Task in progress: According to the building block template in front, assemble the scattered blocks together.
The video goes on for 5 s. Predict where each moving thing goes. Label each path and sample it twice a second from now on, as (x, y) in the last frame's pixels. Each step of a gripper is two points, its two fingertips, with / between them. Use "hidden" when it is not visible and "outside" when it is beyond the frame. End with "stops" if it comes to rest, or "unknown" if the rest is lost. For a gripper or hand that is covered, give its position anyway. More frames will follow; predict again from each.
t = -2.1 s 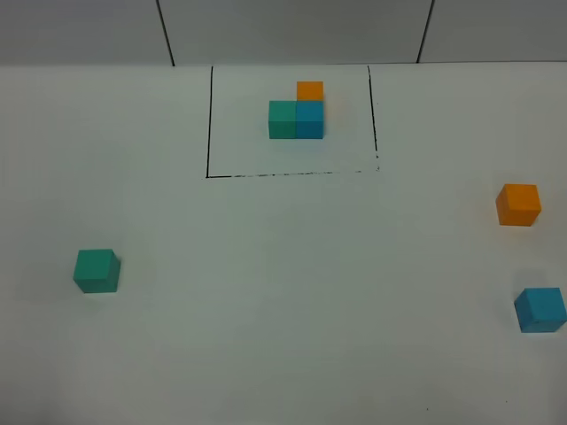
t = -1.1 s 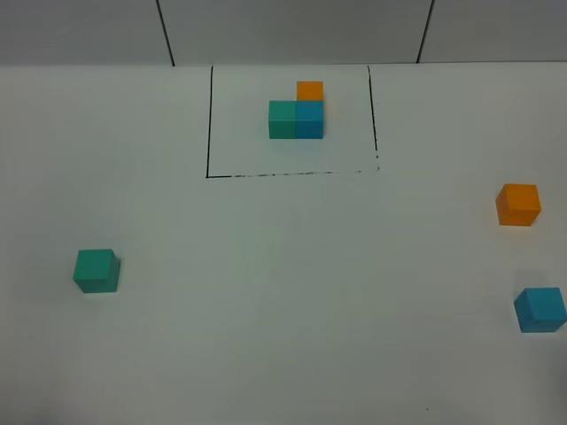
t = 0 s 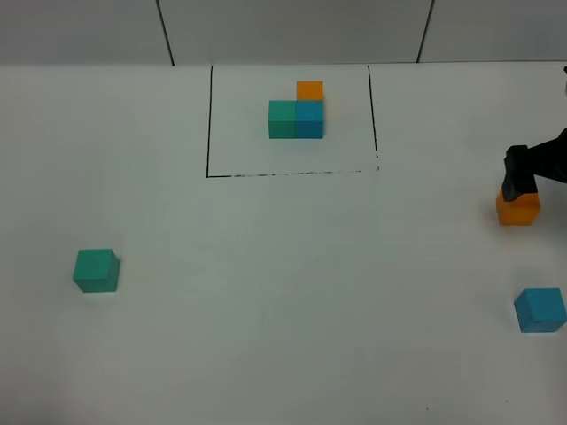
orange cube: (518, 205) (518, 205) (518, 205) (515, 202) (497, 186) (480, 171) hidden hidden hidden hidden hidden
right gripper: (509, 197)/(565, 192) (486, 200)/(564, 196) (472, 210)/(549, 205) (472, 206)/(541, 199) (465, 193)/(519, 180) (458, 180)/(496, 161) (398, 198)/(417, 171) (334, 220)/(334, 187) (329, 226)/(330, 194) stops

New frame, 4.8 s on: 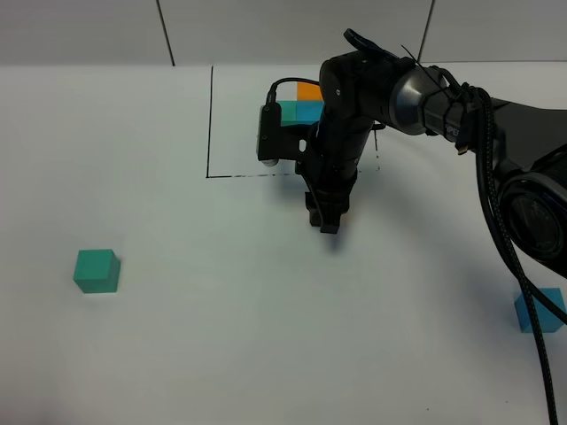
blue cube: (540, 310) (540, 310) (540, 310) (540, 310) (540, 310) (540, 310) (540, 310) (535, 307) (515, 299) (436, 278) (348, 251)
right gripper: (327, 226)/(328, 195) (326, 231)/(328, 186) (346, 222)/(360, 167) (434, 243)/(499, 204) (528, 299)/(565, 289) (521, 312)/(565, 305) (512, 322)/(565, 317) (501, 326)/(561, 322) (485, 313)/(541, 316) (410, 294)/(463, 296) (325, 267)/(371, 266)

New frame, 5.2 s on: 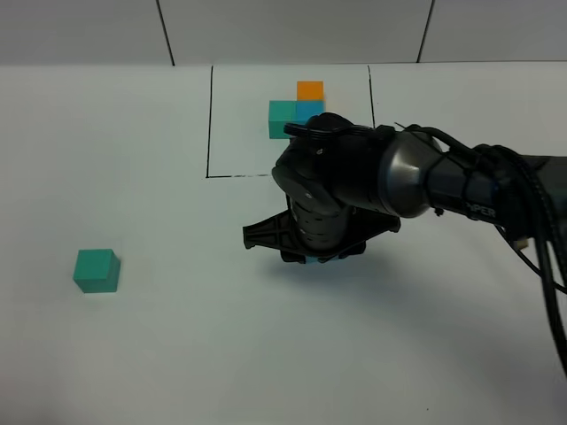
blue cube: (322, 242) (323, 243) (322, 244) (322, 242) (322, 240) (324, 234) (324, 233) stops
right gripper: (300, 258)/(345, 255) (303, 260)/(343, 257) (302, 263)/(340, 259) (303, 260)/(341, 258) (304, 258)/(341, 256) (306, 252)/(343, 250) (306, 251)/(343, 249) (306, 251)/(343, 249) (306, 249)/(343, 247) (307, 246)/(344, 244) (304, 246)/(348, 244)

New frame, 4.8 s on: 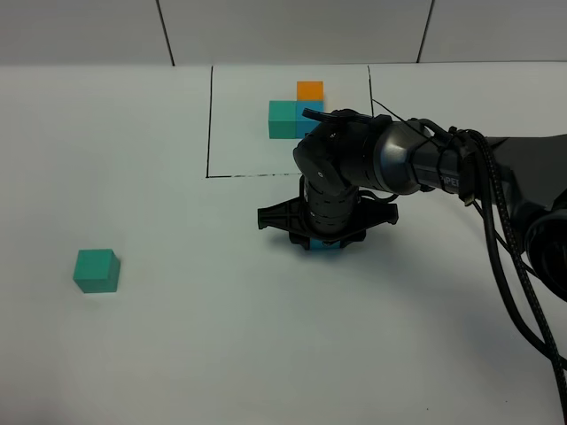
right gripper: (307, 246)/(344, 244) (303, 244)/(354, 242) (328, 221)/(394, 217) (352, 197)/(434, 191) (422, 198)/(487, 192) (540, 226)/(554, 224) outside outside outside outside outside

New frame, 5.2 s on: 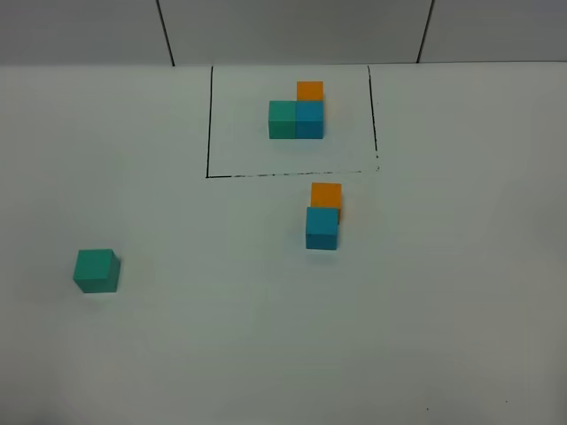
left gripper: outside outside outside outside outside outside outside (0, 294)/(22, 289) (20, 270)/(95, 267) (27, 271)/(106, 266) (40, 279)/(116, 271)

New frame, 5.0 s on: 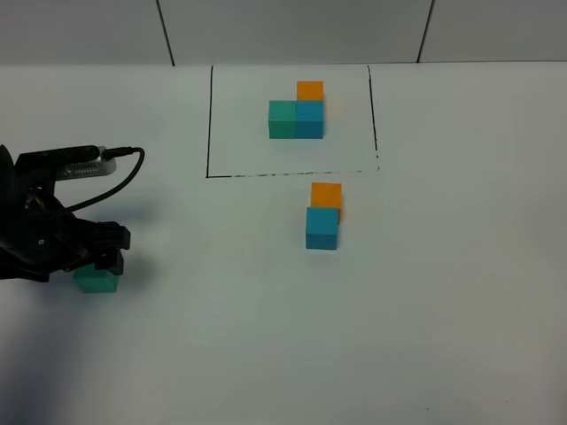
green cube: (97, 271) (96, 271) (102, 265) (153, 228) (212, 219) (271, 211) (272, 222) (279, 229) (284, 226) stops
left gripper: (42, 280)/(117, 272) (56, 288)/(122, 283) (78, 274)/(121, 276) (138, 223)/(162, 251) (203, 211)/(213, 242) (268, 199)/(265, 232) (269, 209)/(266, 243) (274, 216)/(272, 250) (280, 214)/(277, 248) (282, 214)/(280, 248) (284, 214)/(282, 249)

